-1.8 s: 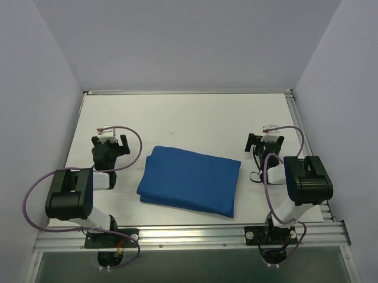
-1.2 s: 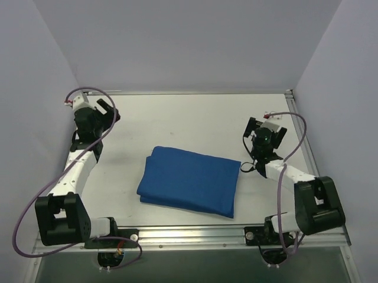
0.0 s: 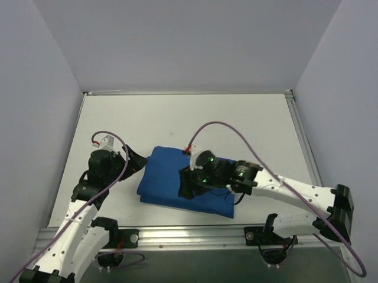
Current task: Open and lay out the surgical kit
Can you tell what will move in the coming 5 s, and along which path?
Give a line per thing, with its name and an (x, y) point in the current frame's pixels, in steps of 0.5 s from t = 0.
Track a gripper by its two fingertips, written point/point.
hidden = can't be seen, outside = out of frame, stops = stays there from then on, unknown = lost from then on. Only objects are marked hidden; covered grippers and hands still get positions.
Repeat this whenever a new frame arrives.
blue surgical wrap: (190, 181) (190, 181) (194, 173) (198, 165) (203, 156) (203, 155) (204, 155) (209, 154) (214, 154) (206, 150) (191, 144)
robot's left gripper: (133, 167)/(147, 159) (116, 163)/(131, 150) (107, 167)/(123, 153) (128, 167)/(140, 156) (140, 161)/(151, 151) (145, 162)/(155, 153) (147, 162)/(157, 153) (157, 153)/(168, 145) (171, 153)/(184, 147) (187, 153)/(187, 153) (166, 146)/(166, 146)
robot's right gripper: (180, 193)/(187, 189) (166, 210)/(166, 210) (152, 192)/(152, 192) (159, 141)/(165, 139) (163, 128)/(175, 126) (176, 139)/(185, 136) (183, 136)/(183, 136) (229, 117)/(229, 117) (267, 131)/(267, 131) (268, 129)/(268, 129) (250, 121)/(250, 121)

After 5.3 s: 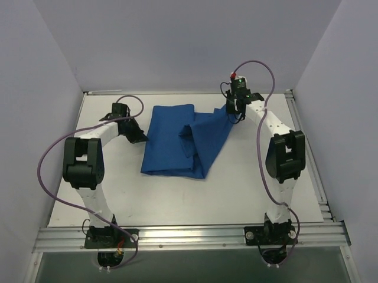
blue surgical wrap: (182, 140) (183, 134) (193, 136) (193, 136) (193, 136) (190, 135) (182, 136) (168, 137) (168, 136) (172, 136) (191, 136)
robot's left gripper: (148, 139)/(148, 139) (134, 136)/(139, 131) (142, 131)/(153, 126) (173, 138)/(186, 139) (176, 144)/(183, 145) (173, 136)/(173, 136) (96, 136)/(101, 132) (88, 147)/(106, 134) (103, 146)/(121, 135) (102, 146)/(121, 136) (106, 144)/(123, 135)
robot's right gripper: (229, 111)/(230, 111) (246, 119)/(251, 120) (223, 110)/(234, 111) (220, 130)/(231, 132) (228, 129)/(239, 132) (220, 133)/(231, 135) (204, 130)/(215, 131) (194, 142)/(205, 141) (202, 143)/(208, 142) (214, 141)/(214, 141) (282, 130)/(292, 133)

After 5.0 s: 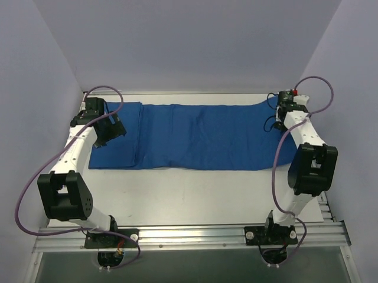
robot's left gripper: (106, 144)/(124, 135) (119, 147)/(137, 143) (126, 150)/(143, 148) (134, 152)/(142, 152) (129, 149)/(129, 149) (60, 141)/(71, 135) (93, 122)/(99, 119) (116, 140)/(116, 140) (117, 139)/(117, 139) (113, 136)/(113, 136) (108, 150)/(108, 150)
robot's right gripper: (284, 131)/(296, 135) (233, 116)/(246, 119) (225, 133)/(236, 136) (232, 124)/(244, 128) (232, 124)/(244, 127) (226, 128)/(237, 131) (250, 140)/(252, 141) (251, 148)/(251, 148) (278, 148)/(278, 148) (265, 130)/(265, 130) (256, 136)/(256, 136)

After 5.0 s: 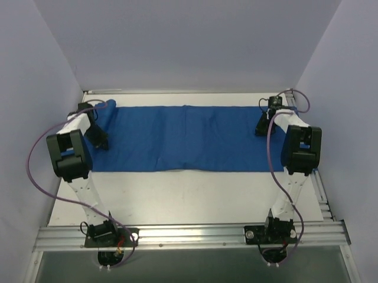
robot's left gripper: (108, 151)/(108, 151) (109, 153)/(109, 153) (110, 133)/(110, 133) (109, 133)/(109, 132) (107, 121)/(114, 115) (115, 123)/(122, 117) (123, 121)/(130, 115) (121, 120)/(128, 113) (121, 120)/(128, 114) (113, 123)/(122, 116) (95, 119)/(105, 111)
robot's right gripper: (256, 135)/(256, 135) (254, 133)/(254, 133) (256, 134)/(256, 134) (259, 134)/(259, 134) (272, 107)/(276, 110) (279, 106)/(286, 110) (283, 103)/(289, 107) (283, 106)/(287, 109) (285, 108)/(285, 108) (290, 103)/(290, 103) (277, 109)/(277, 109)

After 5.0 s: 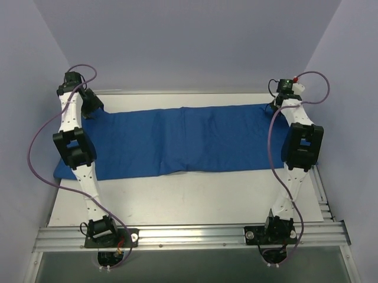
robot's left gripper: (94, 119)/(104, 111) (89, 117)/(98, 110) (92, 116)/(99, 108) (95, 113)/(97, 111) (95, 113)/(95, 113) (90, 109)/(90, 109) (99, 122)/(99, 122) (102, 142)/(102, 142) (97, 135)/(98, 135) (96, 140)/(103, 135) (93, 145)/(101, 140)
robot's right gripper: (275, 111)/(275, 111) (262, 114)/(262, 114) (262, 113)/(262, 113) (263, 111)/(263, 111) (261, 109)/(261, 109) (262, 108)/(262, 108) (262, 107)/(262, 107) (257, 109)/(257, 109) stops

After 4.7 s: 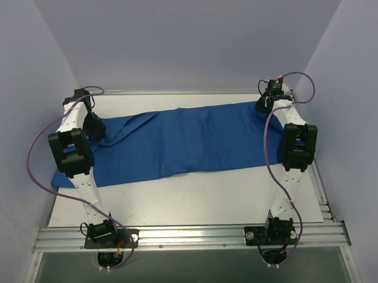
robot's left gripper: (94, 142)/(103, 137) (93, 144)/(96, 142) (91, 140)/(97, 135) (94, 132)/(96, 131) (90, 121)/(90, 121) (92, 125)/(92, 125) (84, 124)/(84, 123) (82, 121)/(84, 119) (82, 118)/(90, 112) (89, 118)/(97, 112) (94, 121)/(99, 117)

